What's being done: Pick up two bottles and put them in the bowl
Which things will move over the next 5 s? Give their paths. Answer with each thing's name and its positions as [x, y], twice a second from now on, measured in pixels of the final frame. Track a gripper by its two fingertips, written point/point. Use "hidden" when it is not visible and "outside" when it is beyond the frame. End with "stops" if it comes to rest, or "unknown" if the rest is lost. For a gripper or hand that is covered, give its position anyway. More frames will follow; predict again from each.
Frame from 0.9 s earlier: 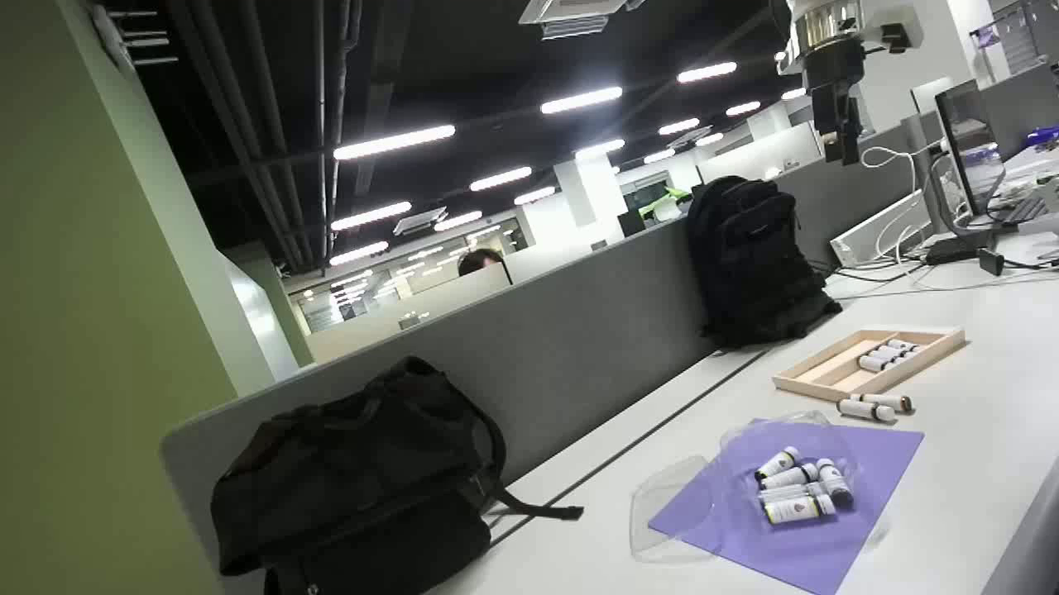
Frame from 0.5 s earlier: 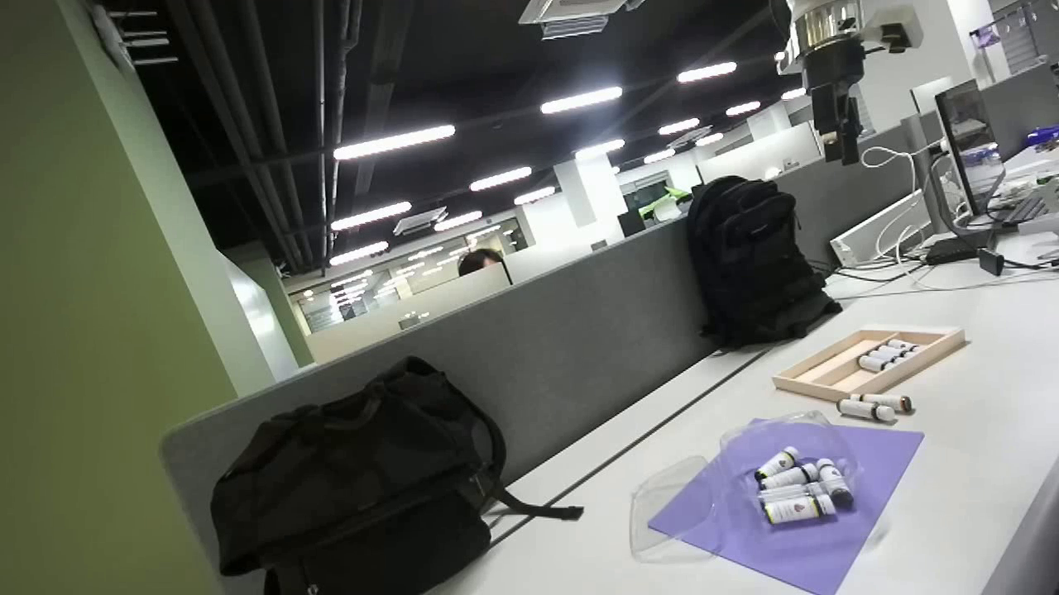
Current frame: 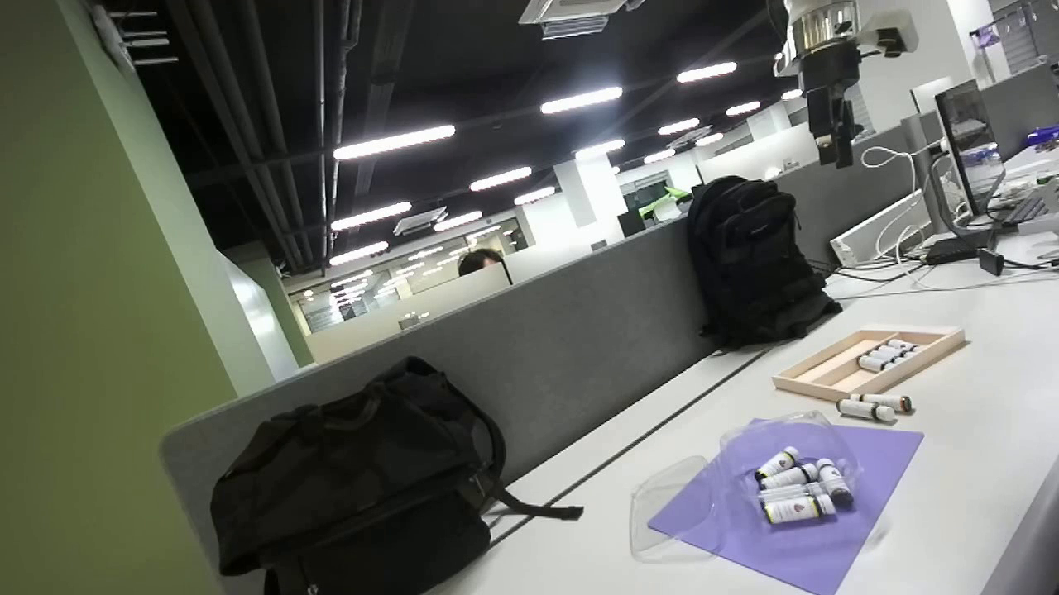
white bottle with pale cap: [865, 410] [865, 410] [865, 410] [865, 410] [865, 410] [865, 410] [865, 410] [841, 392] [801, 363] [761, 334] [733, 347]
white bottle with brown cap: [882, 402] [882, 402] [882, 402] [882, 402] [882, 402] [882, 402] [882, 402] [857, 385] [814, 357] [772, 328] [744, 341]
gripper: [842, 166]/[829, 163] [805, 227]/[790, 225] [801, 298]/[776, 311] [862, 341]/[834, 360] [898, 365]/[866, 386] [880, 379]/[848, 398] [885, 393]/[854, 413] [889, 404]/[867, 422] [874, 403]/[864, 411] [799, 367]/[799, 367] [739, 377]/[739, 377]

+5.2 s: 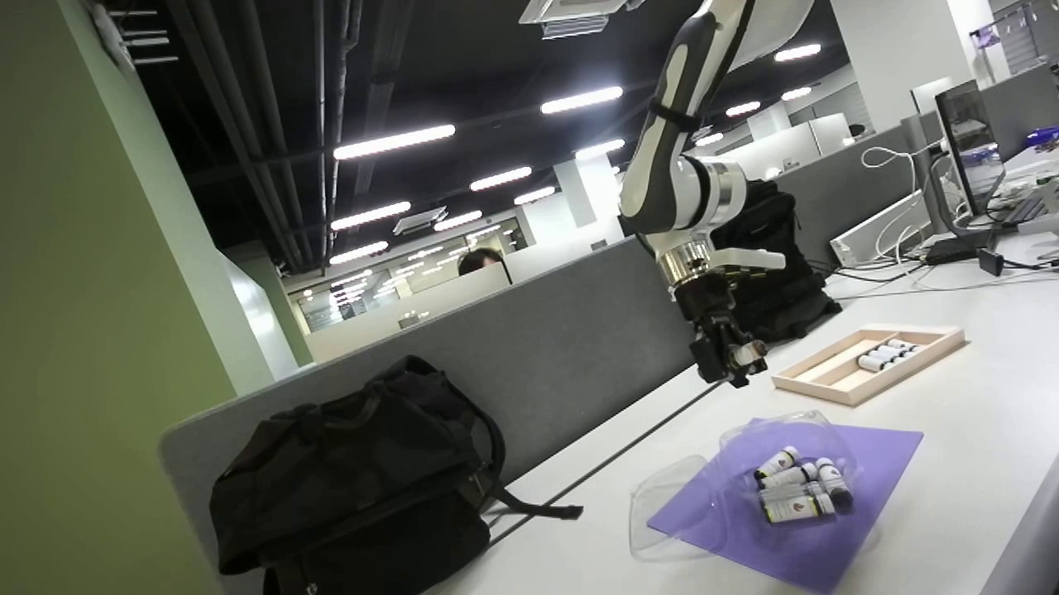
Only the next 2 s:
white bottle with pale cap: [725, 360] [745, 402] [761, 431] [734, 432] [738, 479]
white bottle with brown cap: [736, 354] [755, 394] [770, 423] [750, 422] [783, 455]
gripper: [747, 398]/[746, 398] [770, 436]/[770, 436] [794, 465]/[792, 469] [738, 418]/[729, 429] [705, 331]/[686, 336]

